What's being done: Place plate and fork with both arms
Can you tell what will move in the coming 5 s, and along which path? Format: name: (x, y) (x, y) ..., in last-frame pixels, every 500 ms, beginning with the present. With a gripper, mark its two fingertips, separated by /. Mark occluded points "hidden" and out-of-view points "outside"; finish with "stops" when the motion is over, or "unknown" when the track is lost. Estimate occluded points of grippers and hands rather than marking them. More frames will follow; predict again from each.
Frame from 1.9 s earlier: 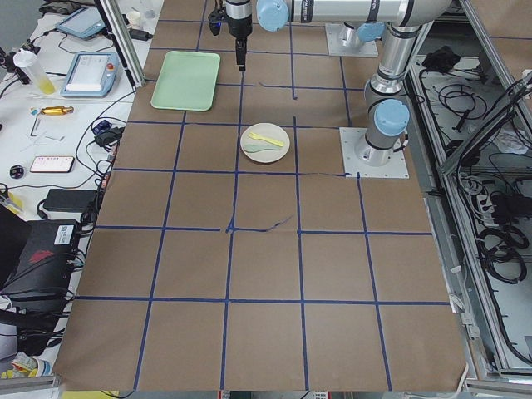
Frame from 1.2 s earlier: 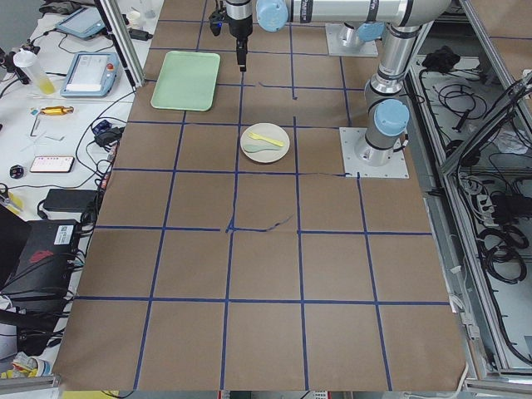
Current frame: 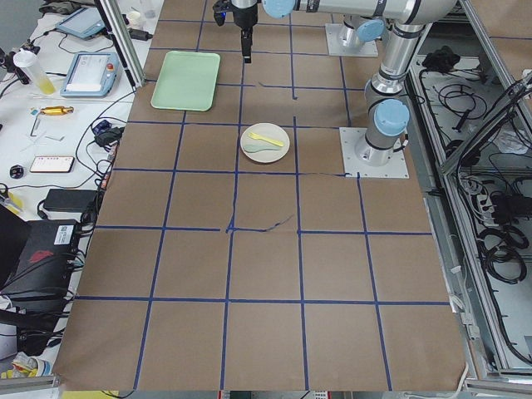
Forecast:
white round plate: (265, 143) (265, 143) (265, 143) (265, 143) (265, 143) (265, 143) (265, 143) (265, 143) (263, 143) (259, 141) (247, 127)
robot's left gripper: (248, 64)/(249, 48) (248, 67)/(249, 50) (252, 77)/(252, 60) (252, 100)/(248, 83) (268, 136)/(261, 117) (269, 159)/(264, 141) (272, 168)/(269, 151) (273, 167)/(271, 157) (271, 165)/(271, 164) (262, 161)/(262, 160) (255, 151)/(255, 150)

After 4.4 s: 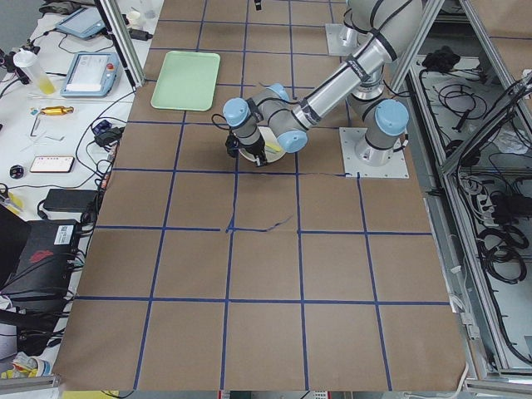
white round plate: (261, 144) (249, 130) (237, 116) (226, 102) (204, 87) (189, 77) stops
yellow plastic fork: (263, 142) hidden hidden hidden hidden hidden hidden hidden hidden (186, 74) (186, 74)
pale green spoon: (258, 150) hidden hidden hidden hidden hidden hidden hidden hidden (185, 79) (185, 79)
robot's left gripper: (264, 163)/(264, 161) (256, 153)/(256, 152) (248, 139)/(248, 138) (231, 120)/(230, 119) (207, 102)/(207, 101) (193, 95)/(193, 94) (194, 90)/(193, 89) (196, 90)/(196, 89) (197, 94)/(192, 83) (202, 98)/(198, 81) (219, 108)/(218, 92)
robot's right gripper: (258, 10)/outside (258, 10)/outside (258, 10)/outside (258, 10)/outside (257, 9)/outside (257, 5)/outside (257, 5)/outside (257, 6)/outside (256, 6)/outside (239, 15)/(237, 2) (217, 31)/(216, 19)

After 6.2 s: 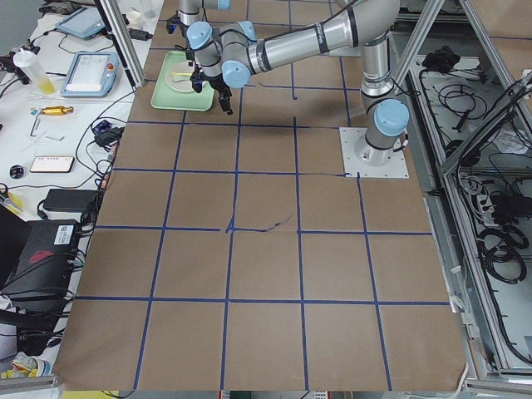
yellow plastic fork: (186, 74) (186, 74) (186, 74) (186, 74) (186, 73) (186, 72) (185, 70) (186, 61) (186, 52) (189, 55) (193, 58)
robot's right gripper: (190, 66)/(191, 61) (189, 72)/(190, 67) (190, 75)/(191, 70) (190, 76)/(192, 70) (191, 76)/(192, 70) (191, 76)/(193, 71) (192, 74)/(192, 73) (189, 63)/(189, 62) (190, 53)/(190, 52) (196, 56)/(196, 55) (200, 60)/(201, 59)

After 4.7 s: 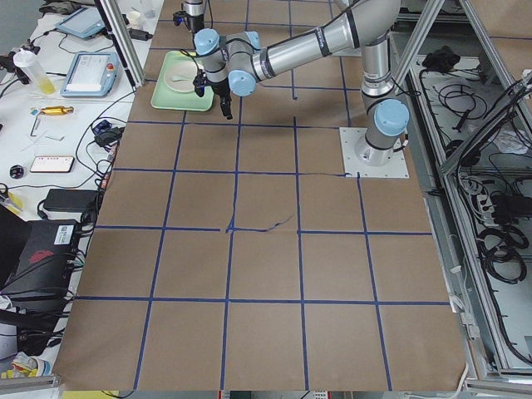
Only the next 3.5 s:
robot's left gripper: (230, 119)/(229, 103) (230, 119)/(229, 103) (230, 119)/(229, 103) (234, 116)/(233, 101) (238, 99)/(237, 84) (240, 81)/(240, 66) (235, 73)/(237, 56) (237, 69)/(240, 53)
robot's right gripper: (198, 57)/(198, 57) (201, 60)/(201, 59) (200, 57)/(202, 51) (211, 35)/(212, 24) (230, 9)/outside outside outside outside

